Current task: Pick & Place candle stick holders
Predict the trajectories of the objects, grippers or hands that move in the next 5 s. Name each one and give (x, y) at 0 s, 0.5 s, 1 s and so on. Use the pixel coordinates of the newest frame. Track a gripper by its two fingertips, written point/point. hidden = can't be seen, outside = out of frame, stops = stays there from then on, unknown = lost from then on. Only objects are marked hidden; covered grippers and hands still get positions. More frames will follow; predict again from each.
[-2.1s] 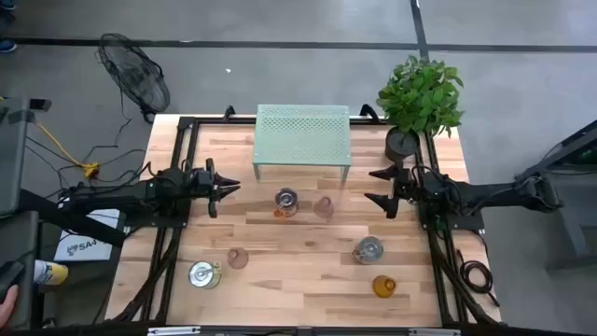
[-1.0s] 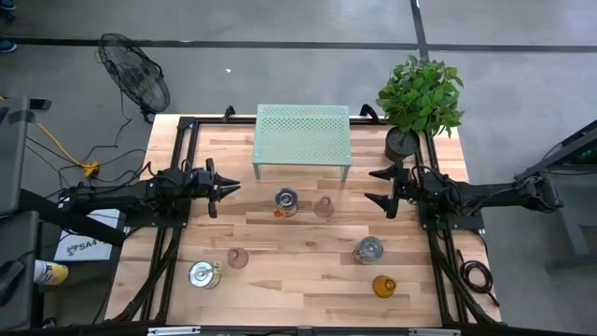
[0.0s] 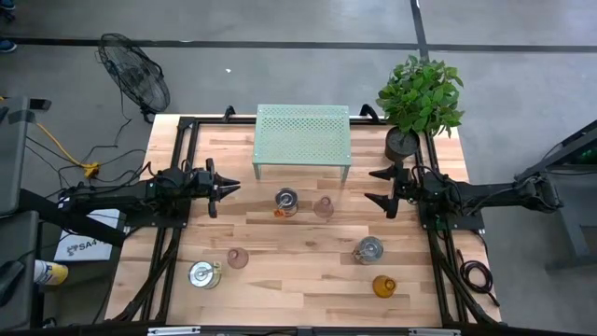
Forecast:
robot's right gripper: (364, 194)/(368, 174) (364, 193)/(369, 173) (364, 193)/(369, 172) (364, 190)/(369, 172) (366, 183)/(372, 166) (367, 180)/(375, 163) (367, 206)/(374, 187) (384, 237)/(393, 221) (391, 243)/(401, 228) (396, 255)/(405, 238) (401, 271)/(409, 253)

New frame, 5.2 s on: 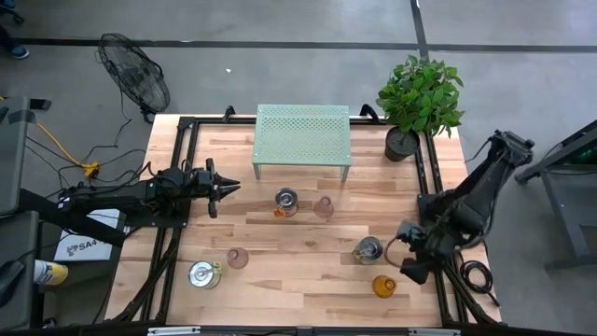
robot's right gripper: (401, 274)/(410, 253) (393, 297)/(400, 271) (394, 302)/(405, 278) (399, 309)/(411, 286) (394, 301)/(408, 280) (392, 300)/(405, 278) (390, 301)/(402, 279) (390, 300)/(401, 278) (386, 301)/(397, 278) (382, 297)/(392, 274) (380, 294)/(387, 275)

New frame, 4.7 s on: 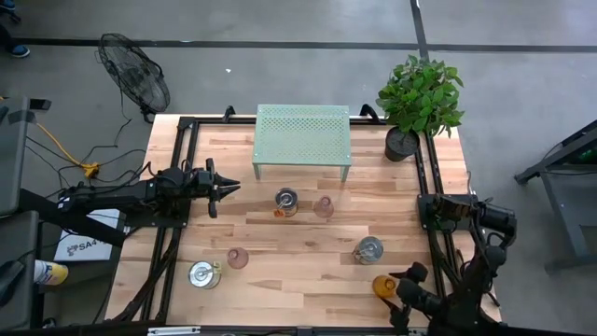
amber glass candlestick holder: (384, 286) (384, 286) (384, 286) (383, 286) (382, 285) (369, 250) (341, 201) (333, 154) (332, 131) (332, 123) (333, 115)
robot's right gripper: (380, 295)/(389, 274) (380, 292)/(386, 276) (381, 289)/(386, 278) (381, 288)/(384, 280) (379, 286)/(382, 278) (362, 252)/(365, 243) (333, 200)/(337, 192) (323, 149)/(328, 142) (326, 118)/(332, 114) (326, 109)/(332, 105) (327, 109)/(333, 105)

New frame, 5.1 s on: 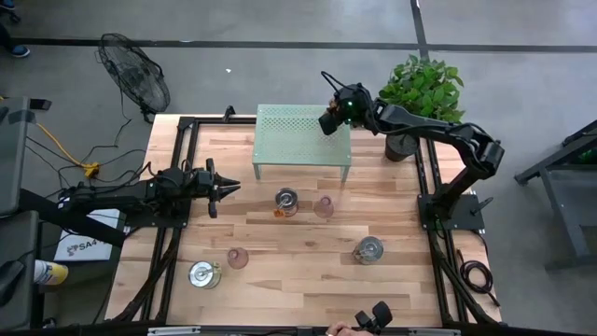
robot's right gripper: (328, 109)/(333, 105) (327, 112)/(334, 107) (327, 113)/(336, 106) (328, 117)/(338, 109) (332, 133)/(342, 123) (334, 156)/(344, 145) (342, 177)/(351, 167) (342, 195)/(348, 183) (336, 211)/(337, 198) (326, 211)/(327, 198) (319, 209)/(320, 197)

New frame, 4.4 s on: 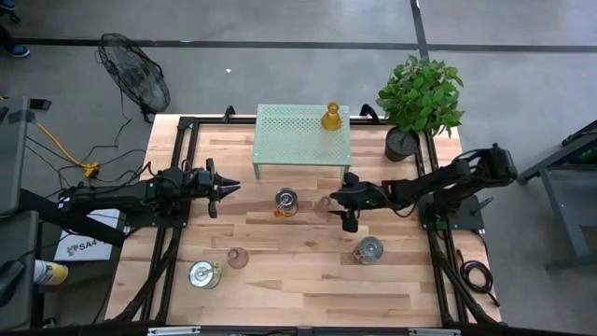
pink glass candlestick holder: (324, 207) (324, 207) (324, 207) (323, 207) (323, 198) (324, 165) (333, 141) (327, 135) (320, 133) (315, 132) (315, 132)
robot's right gripper: (327, 211)/(328, 198) (319, 210)/(320, 197) (319, 209)/(320, 200) (318, 209)/(319, 201) (316, 202)/(317, 194) (317, 164)/(320, 155) (328, 136)/(332, 129) (318, 136)/(322, 130) (311, 130)/(315, 124) stops

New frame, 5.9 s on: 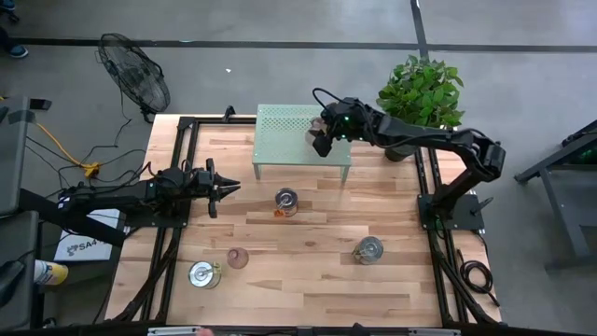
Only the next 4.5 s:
robot's right gripper: (310, 131)/(317, 120) (326, 134)/(334, 124) (339, 148)/(346, 137) (338, 168)/(342, 156) (339, 175)/(342, 161) stops

